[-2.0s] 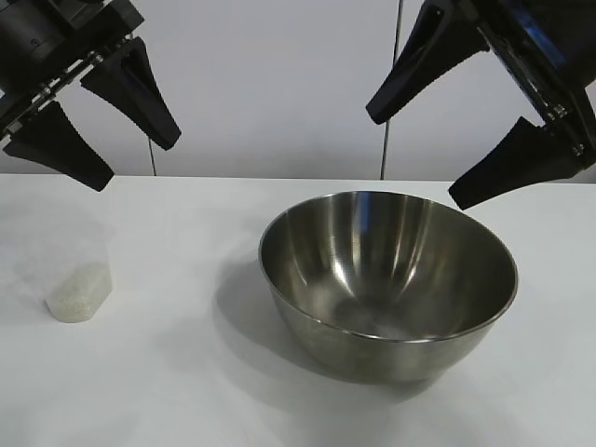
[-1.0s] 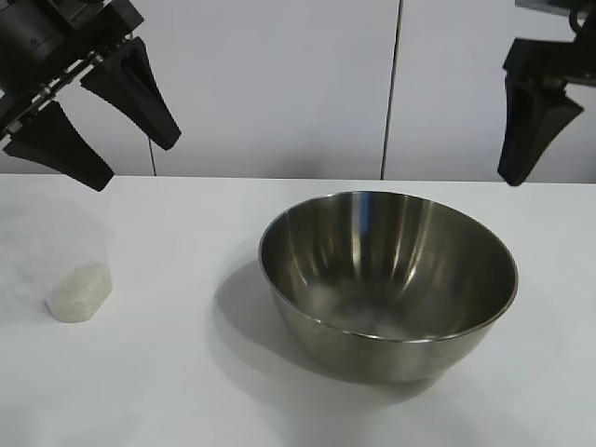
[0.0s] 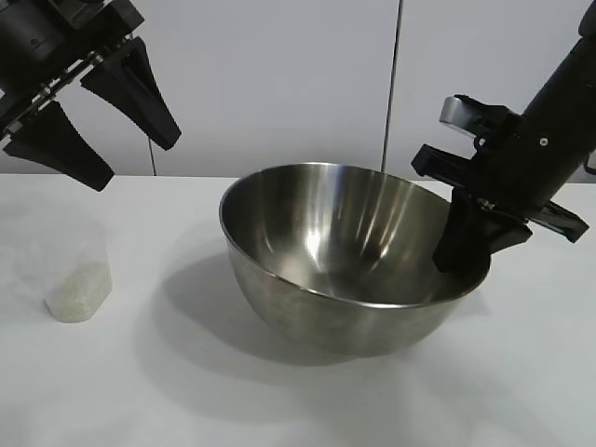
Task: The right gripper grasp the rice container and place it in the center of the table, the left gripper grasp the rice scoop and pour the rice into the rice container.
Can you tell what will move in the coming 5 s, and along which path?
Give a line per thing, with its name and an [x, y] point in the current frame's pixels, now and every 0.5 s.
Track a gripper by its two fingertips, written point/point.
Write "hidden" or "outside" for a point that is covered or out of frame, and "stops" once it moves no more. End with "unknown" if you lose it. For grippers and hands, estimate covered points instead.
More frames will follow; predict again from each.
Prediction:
stainless steel bowl: [354, 259] [271, 243] [226, 275] [231, 277] stops
left gripper: [105, 184]/[173, 142] [105, 184]/[173, 142] [105, 184]/[173, 142] [105, 184]/[173, 142] [106, 183]/[174, 141] [107, 182]/[175, 140] [107, 181]/[175, 140] [107, 181]/[175, 140] [107, 181]/[175, 140] [107, 180]/[175, 139] [108, 171]/[175, 133]
right gripper: [441, 267]/[458, 267] [373, 252]/[388, 255] [326, 277]/[347, 282] [313, 237]/[371, 253] [337, 110]/[402, 128] outside outside outside outside outside outside

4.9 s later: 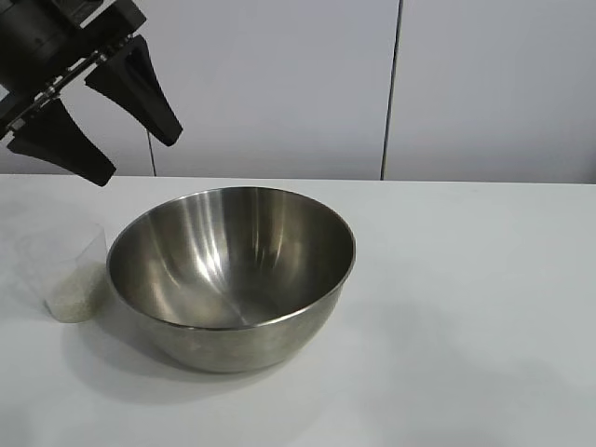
left gripper: [108, 179]/[176, 139] [108, 133]/[172, 105] outside outside outside outside [30, 291]/[28, 281] [8, 304]/[7, 296] [21, 278]/[21, 269] [29, 274]/[29, 265] [40, 286]/[39, 276]

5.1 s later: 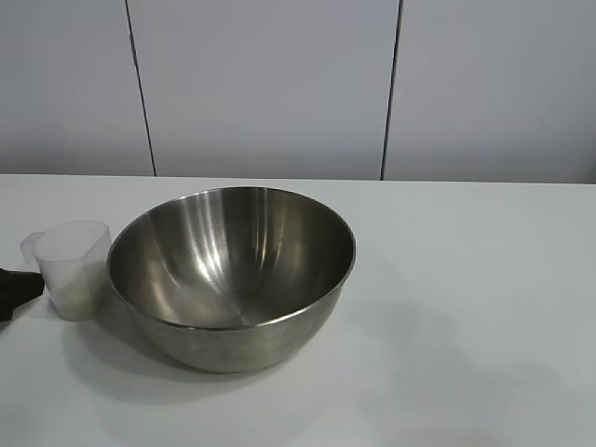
clear plastic rice scoop: [72, 268] [69, 264] [58, 255] [65, 188] [142, 172] [177, 178] [186, 203] [197, 182] [208, 157] [181, 122] [90, 164]
left gripper: [42, 288]/[41, 278] [18, 280]/[43, 249] [17, 264]/[30, 233] [21, 197]/[36, 160] [99, 180]/[129, 127] [148, 173]/[196, 123] [179, 195]/[225, 159] [185, 175]/[232, 135] [189, 151]/[236, 105] [156, 122]/[181, 73] [75, 177]/[58, 130]

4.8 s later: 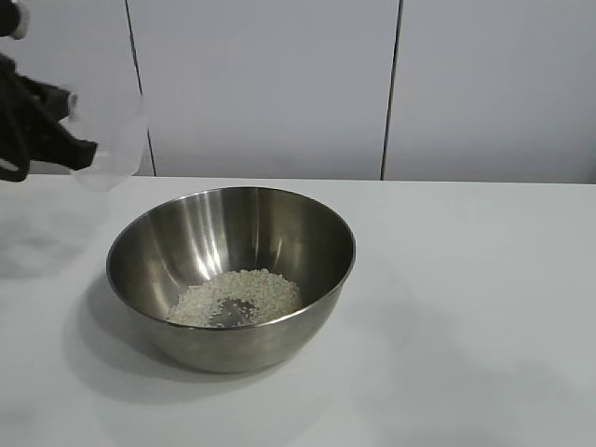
clear plastic rice scoop: [106, 138] [54, 220] [36, 265] [43, 279] stops
left gripper: [93, 155]/[74, 102] [37, 223]/[26, 191] [14, 266]/[9, 244] [18, 288]/[17, 267] outside outside outside outside outside outside outside

